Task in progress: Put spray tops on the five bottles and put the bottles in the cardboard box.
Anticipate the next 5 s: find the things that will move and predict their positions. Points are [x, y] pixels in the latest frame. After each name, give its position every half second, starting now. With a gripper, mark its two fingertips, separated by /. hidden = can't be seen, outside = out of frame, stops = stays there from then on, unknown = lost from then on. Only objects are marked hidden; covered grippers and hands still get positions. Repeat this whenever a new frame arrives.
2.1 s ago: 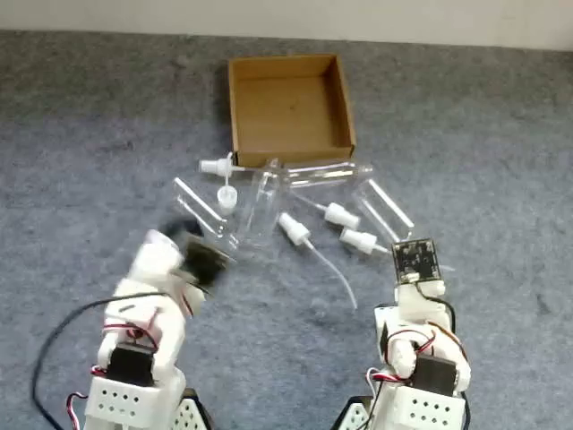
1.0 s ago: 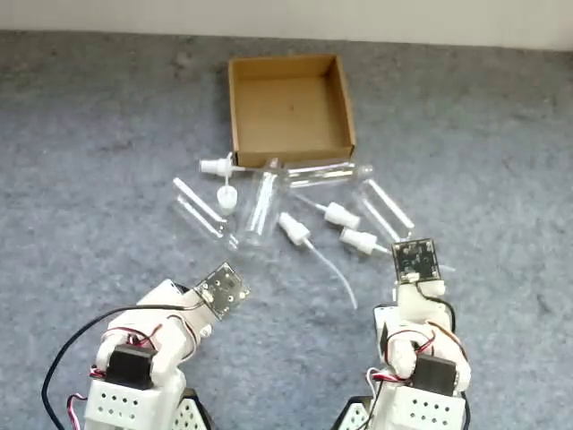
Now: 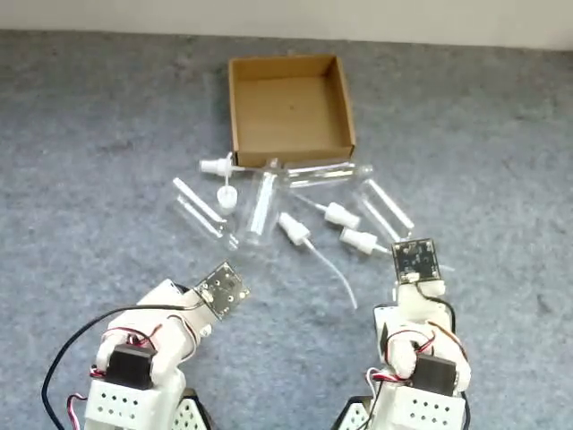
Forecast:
left gripper: [182, 288]/[189, 292] [115, 245]/[126, 246] [47, 201]/[63, 200] outside outside outside outside [0, 246]/[20, 151] outside outside [42, 231]/[47, 227]

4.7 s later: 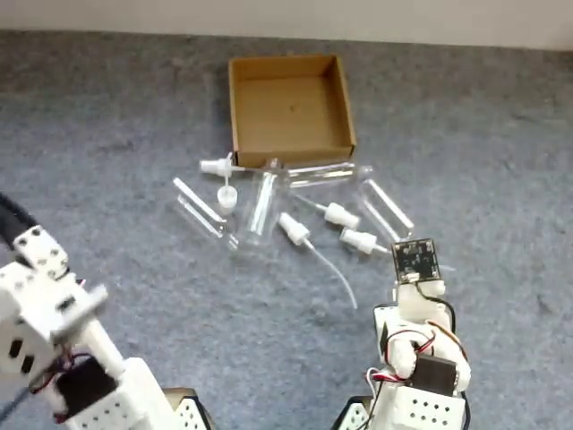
clear plastic bottle 1: hidden hidden hidden [407, 258] [405, 228] [385, 237] [388, 255] [386, 273] [381, 278] [481, 273] [481, 297]
white spray top 2: [385, 248] [385, 248] [385, 248] [385, 248] [385, 248] [384, 241] [384, 241] [384, 241] [376, 240] stops
left gripper: [0, 199]/[0, 188] [70, 253]/[79, 253] [143, 267]/[151, 270] [163, 255]/[173, 260] [167, 282]/[186, 292] [167, 282]/[186, 292] [167, 282]/[186, 292] [167, 284]/[186, 294] [167, 284]/[186, 294] [167, 284]/[186, 294] [170, 288]/[191, 298]
right gripper: [381, 305]/[412, 303] [381, 305]/[412, 303] [379, 288]/[412, 286] [389, 260]/[423, 258] [392, 231]/[426, 226] [372, 218]/[405, 215] [376, 228]/[408, 222] [369, 267]/[403, 264] [363, 283]/[397, 281] [460, 288]/[491, 296] [463, 320]/[494, 325]

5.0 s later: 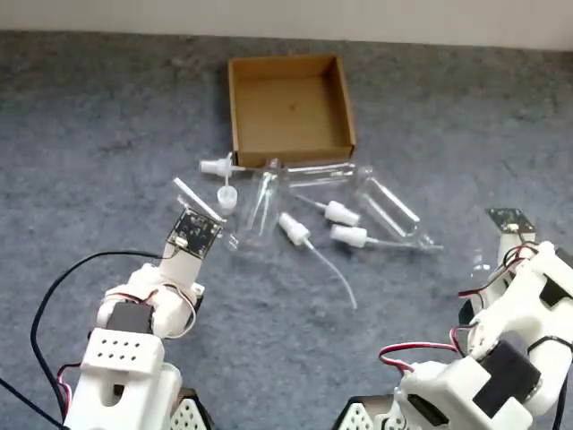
white spray top 1: [227, 186] [227, 186] [227, 186] [227, 186] [227, 186] [227, 186] [227, 186] [227, 186] [219, 182] [212, 169] [220, 179]
clear plastic bottle 1: [481, 297] [489, 290] [496, 284] hidden hidden hidden hidden hidden [431, 305] [427, 302] [419, 301]
left gripper: [170, 288]/[191, 298] [170, 288]/[192, 298] [170, 288]/[192, 298] [170, 288]/[192, 298] [170, 288]/[192, 298] [170, 288]/[192, 298] [170, 288]/[192, 298] [173, 238]/[204, 248] [186, 203]/[218, 212] [203, 192]/[227, 199] [200, 199]/[218, 209]
right gripper: [463, 320]/[494, 325] [470, 299]/[501, 303] [477, 277]/[508, 280] [474, 270]/[505, 276] [465, 280]/[496, 286] [459, 289]/[494, 291] [461, 283]/[494, 283] [421, 286]/[454, 281] [397, 286]/[430, 278] [394, 285]/[427, 276] [386, 286]/[419, 277]

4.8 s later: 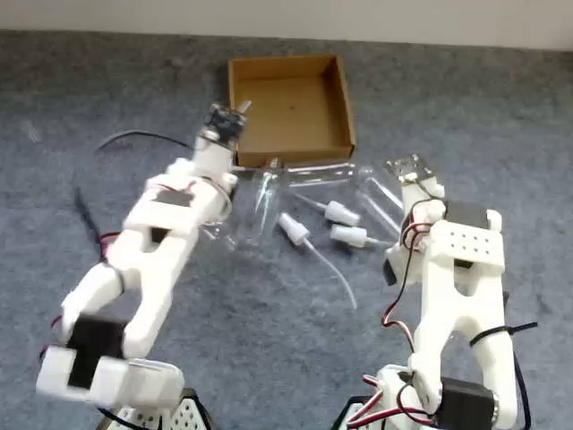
white spray top 1: [222, 161] [217, 207] [212, 252] [215, 262] [215, 263] [217, 272] [175, 288] [147, 297] [147, 297] [147, 297] [158, 237]
clear plastic bottle 1: [423, 300] [414, 303] [405, 306] [403, 306] [403, 306] [403, 306] [403, 306] [402, 306] [401, 306] [399, 306] [353, 291]
left gripper: [204, 186]/[226, 193] [194, 218]/[207, 233] [184, 249]/[189, 273] [172, 257]/[185, 270] [158, 264]/[190, 250] [160, 273]/[202, 255] [160, 262]/[188, 251] [158, 256]/[178, 254] [157, 263]/[180, 267] [157, 269]/[182, 280] [144, 200]/[175, 201]
right gripper: [390, 284]/[423, 275] [381, 290]/[413, 280] [371, 295]/[404, 285] [369, 297]/[402, 286] [369, 297]/[402, 286] [369, 297]/[402, 286] [369, 297]/[402, 286] [368, 297]/[401, 286] [367, 297]/[399, 286] [365, 297]/[397, 286] [320, 282]/[351, 267]

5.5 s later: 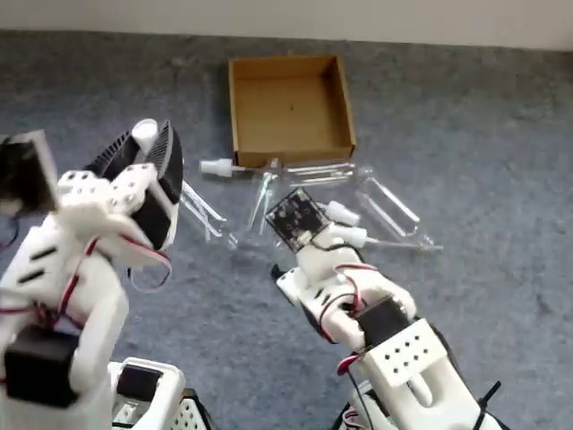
white spray top 1: [170, 177] [159, 179] [156, 190] [157, 191] [158, 192] [159, 196] [158, 195] [207, 209] [256, 223] [266, 222] [268, 224]
clear plastic bottle 1: [306, 276] [260, 268] [251, 271] [252, 256] [251, 244] [244, 245] [243, 245] [265, 246] [287, 246] [291, 248] [289, 251]
left gripper: [131, 131]/[167, 121] [110, 157]/[140, 151] [107, 167]/[131, 159] [108, 168]/[132, 160] [109, 169]/[134, 162] [112, 171]/[136, 164] [110, 170]/[133, 163] [170, 182]/[193, 183] [229, 193]/[253, 203] [230, 195]/[275, 209] [214, 189]/[259, 202]
right gripper: [275, 266]/[304, 247] [232, 271]/[258, 246] [222, 274]/[247, 249] [221, 255]/[247, 231] [219, 240]/[245, 216] [211, 242]/[237, 219] [212, 244]/[238, 220] [231, 241]/[257, 215] [250, 238]/[276, 211] [255, 241]/[283, 214] [255, 242]/[285, 217]

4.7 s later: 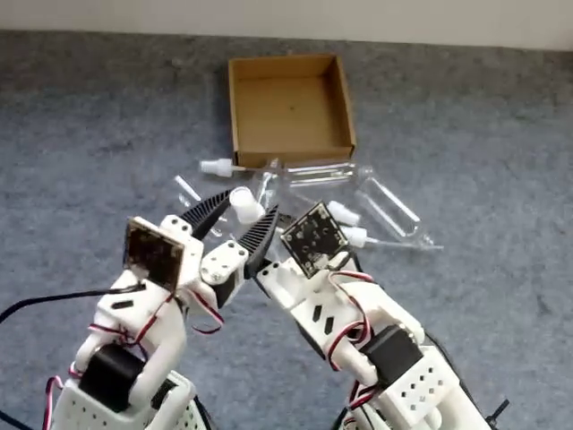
white spray top 1: [265, 224] [269, 224] [273, 224] [272, 235] [271, 245] [312, 200] [348, 162] [327, 118] [283, 65] [277, 64] [282, 99]
clear plastic bottle 1: [287, 251] [290, 250] [292, 250] [289, 258] [286, 266] [322, 225] [353, 191] [334, 147] [292, 94] [281, 96] [287, 128]
clear plastic bottle 3: [263, 205] [263, 205] [263, 205] [263, 205] [263, 205] [263, 205] [263, 205] [263, 205] [263, 205] [263, 205] [258, 219]
clear plastic bottle 5: [328, 175] [328, 175] [328, 175] [328, 175] [328, 175] [328, 175] [328, 175] [328, 175] [328, 175] [328, 175] [330, 187]
white spray top 3: [233, 168] [233, 168] [233, 168] [233, 168] [233, 168] [233, 168] [233, 168] [233, 168] [233, 168] [233, 168] [235, 186]
left gripper: [230, 191]/[278, 206] [204, 188]/[247, 200] [175, 181]/[216, 189] [189, 178]/[226, 187] [211, 180]/[245, 190] [204, 179]/[238, 188] [203, 179]/[238, 186] [192, 188]/[226, 192] [179, 194]/[213, 197] stops
right gripper: [253, 244]/[283, 217] [256, 241]/[286, 218] [257, 239]/[289, 219] [252, 244]/[282, 224] [246, 249]/[276, 228] [290, 206]/[324, 192] [325, 168]/[363, 160] [303, 126]/[339, 117] [263, 77]/[295, 67] [256, 80]/[292, 74] [261, 110]/[298, 104]

